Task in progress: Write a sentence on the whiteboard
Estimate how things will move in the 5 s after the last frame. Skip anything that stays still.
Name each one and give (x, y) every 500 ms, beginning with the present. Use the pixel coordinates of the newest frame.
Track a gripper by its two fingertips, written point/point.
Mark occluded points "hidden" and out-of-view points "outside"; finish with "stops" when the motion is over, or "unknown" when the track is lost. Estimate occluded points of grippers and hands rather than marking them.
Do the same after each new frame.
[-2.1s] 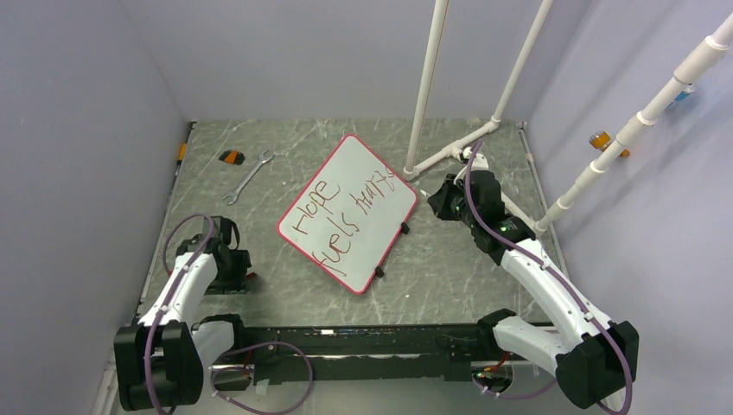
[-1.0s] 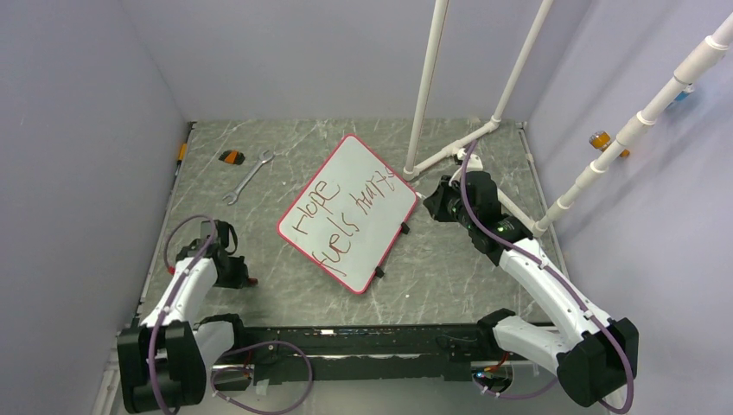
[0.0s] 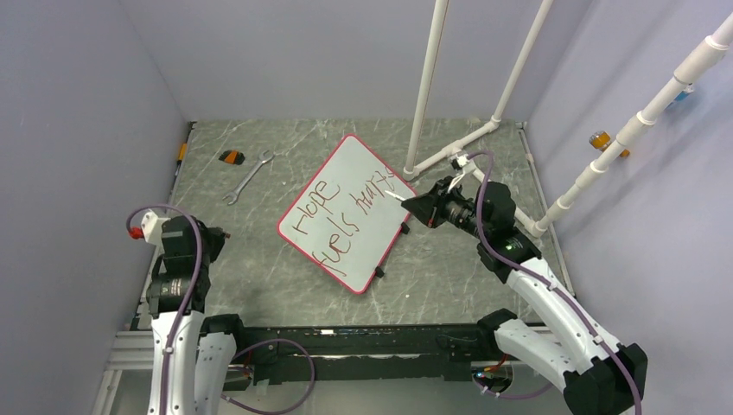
white marker pen: (408, 202) (375, 205) (340, 202) (324, 200) (324, 203) (323, 206) (323, 203) (323, 200) (320, 198) (316, 195) (309, 192)
red marker cap: (226, 235) (241, 210) (262, 200) (279, 193) (290, 191) (294, 191) (294, 190) (294, 189) (293, 187) (291, 185) (285, 182)
robot's left gripper: (217, 230)/(217, 230) (235, 202)/(236, 202) (257, 195)/(257, 195) (275, 189)/(276, 189) (286, 186)/(286, 186) (289, 185)/(289, 185) (289, 185)/(289, 185) (289, 185)/(289, 185) (290, 184)/(290, 184) (287, 183)/(287, 183) (282, 179)/(282, 179)
robot's right gripper: (403, 202)/(405, 201) (368, 211)/(369, 209) (330, 201)/(331, 199) (320, 201)/(321, 199) (319, 204)/(321, 202) (317, 209)/(319, 206) (320, 203)/(322, 200) (320, 202)/(322, 200) (317, 202)/(319, 200) (308, 194)/(310, 192) (301, 190)/(303, 188)

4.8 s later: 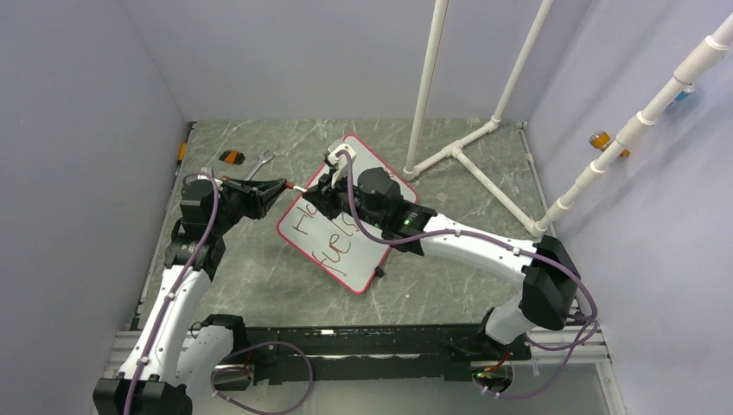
white marker pen: (313, 194) (300, 187) (298, 185) (312, 181) (333, 178) (366, 191) (413, 214) (441, 231) (448, 242) (442, 251) (433, 264)
red marker cap: (289, 185) (276, 177) (273, 175) (286, 168) (309, 164) (346, 176) (397, 200) (430, 218) (438, 228) (431, 239) (430, 243)
robot's left gripper: (285, 182)/(285, 182) (274, 174)/(274, 174) (269, 172)/(269, 172) (286, 196)/(289, 180) (278, 199)/(290, 184) (266, 188)/(291, 192) (248, 202)/(280, 208) (238, 212)/(272, 214) (234, 212)/(269, 213) stops
robot's right gripper: (304, 193)/(306, 191) (291, 185)/(293, 184) (288, 182)/(290, 181) (304, 177)/(306, 176) (323, 175)/(326, 174) (359, 188)/(362, 187) (408, 210)/(411, 209) (437, 229)/(440, 229) (442, 239)/(444, 240) (435, 245)/(437, 246) (433, 255)/(447, 261)

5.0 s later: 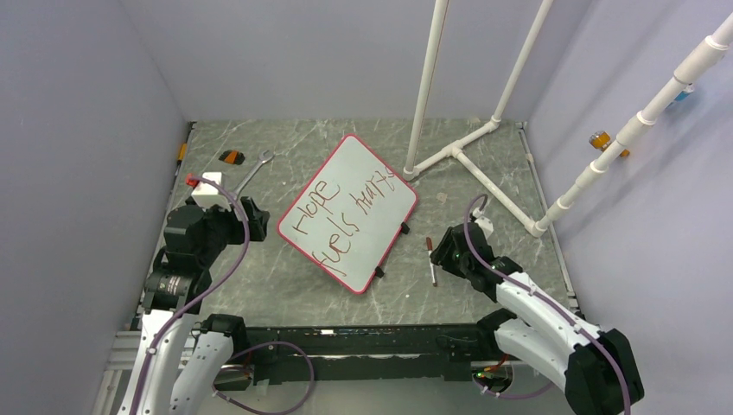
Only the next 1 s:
robot's right gripper: (433, 254)/(448, 261) (424, 235)/(454, 242) (426, 201)/(456, 203)

